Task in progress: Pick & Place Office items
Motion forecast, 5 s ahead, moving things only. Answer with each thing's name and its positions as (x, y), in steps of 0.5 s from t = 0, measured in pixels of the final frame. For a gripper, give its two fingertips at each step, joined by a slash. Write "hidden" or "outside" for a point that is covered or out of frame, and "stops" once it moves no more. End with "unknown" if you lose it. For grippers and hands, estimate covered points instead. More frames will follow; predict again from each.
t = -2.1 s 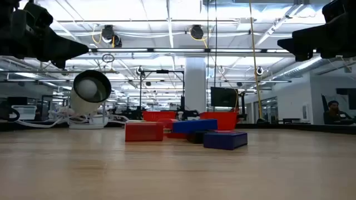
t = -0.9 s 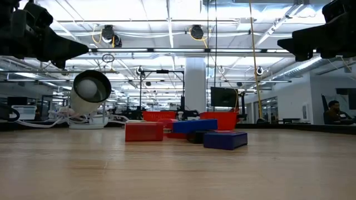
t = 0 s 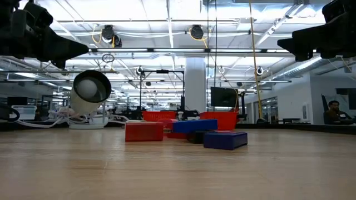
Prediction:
robot's right gripper: (294, 49)/(280, 54) (294, 49)/(280, 54) (294, 49)/(280, 54) (294, 49)/(280, 54) (294, 49)/(280, 54) (294, 49)/(280, 54) (294, 46)/(280, 51) (293, 13)/(280, 30) (277, 18)/(271, 33) (229, 36)/(224, 47) (216, 71)/(207, 71)

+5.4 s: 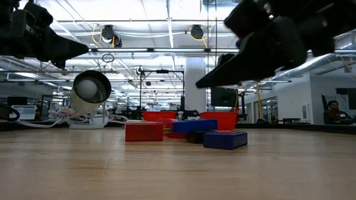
blue whiteboard eraser: (195, 126) (194, 126) (193, 126) (184, 129) (182, 129) stops
robot's right gripper: (209, 81)/(200, 86) (202, 109)/(190, 108) (215, 122)/(201, 119) (215, 117)/(202, 117) (207, 106)/(199, 106) (203, 117)/(200, 114) (200, 127)/(196, 121) (197, 133)/(195, 126) stops

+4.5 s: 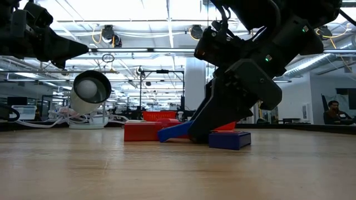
blue whiteboard eraser: (180, 130) (180, 130) (180, 130) (180, 130) (180, 130) (181, 130) (183, 130) (183, 116) (185, 97) (200, 81) (219, 66)
robot's right gripper: (197, 132)/(195, 127) (197, 131)/(195, 127) (197, 131)/(195, 127) (197, 132)/(195, 128) (197, 132)/(195, 129) (197, 132)/(195, 128) (198, 131)/(195, 128) (198, 110)/(195, 110) (203, 100)/(198, 102) (214, 79)/(208, 84) (229, 61)/(223, 68)

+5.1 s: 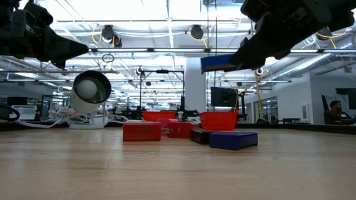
blue whiteboard eraser: (223, 63) (231, 57) (235, 54) (233, 55) (232, 57) (229, 60) (226, 65) (224, 70) (221, 77) (220, 84) (216, 92)
robot's right gripper: (232, 58)/(226, 65) (242, 52)/(237, 59) (242, 50)/(237, 57) (240, 51)/(236, 58) (238, 52)/(235, 59) (236, 55)/(235, 61) (233, 60)/(234, 65) (225, 67)/(229, 71) (223, 74)/(228, 77) (221, 83)/(226, 86) (220, 92)/(226, 93)

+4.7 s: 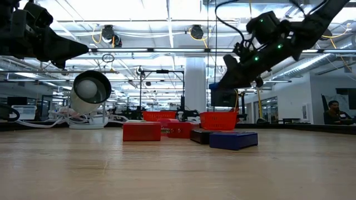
blue whiteboard eraser: (219, 86) (214, 96) (214, 102) (214, 109) (214, 113) (214, 115) (214, 116) hidden hidden hidden hidden
robot's right gripper: (220, 85)/(226, 87) (215, 94)/(221, 95) (214, 101)/(220, 102) (214, 109)/(220, 110) (213, 110)/(220, 111) (213, 111)/(220, 111) (213, 111)/(220, 111) (207, 107)/(214, 109) (204, 104)/(210, 106) (193, 91)/(197, 95) (183, 79)/(185, 84)

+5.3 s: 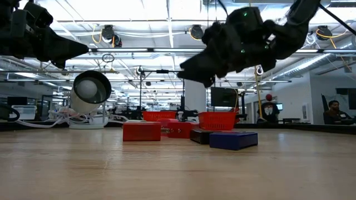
dark blue box: (234, 141) (234, 141) (234, 141) (234, 141) (234, 141) (229, 140) (222, 140) (247, 141) stops
robot's right gripper: (182, 65)/(180, 74) (206, 14)/(190, 33) outside/(224, 5) (245, 94)/(226, 94) (246, 114)/(229, 112) (249, 133)/(232, 128) (240, 135)/(230, 130) (262, 116)/(246, 119) (267, 117)/(245, 113) (265, 120)/(241, 113) (224, 104)/(216, 94)

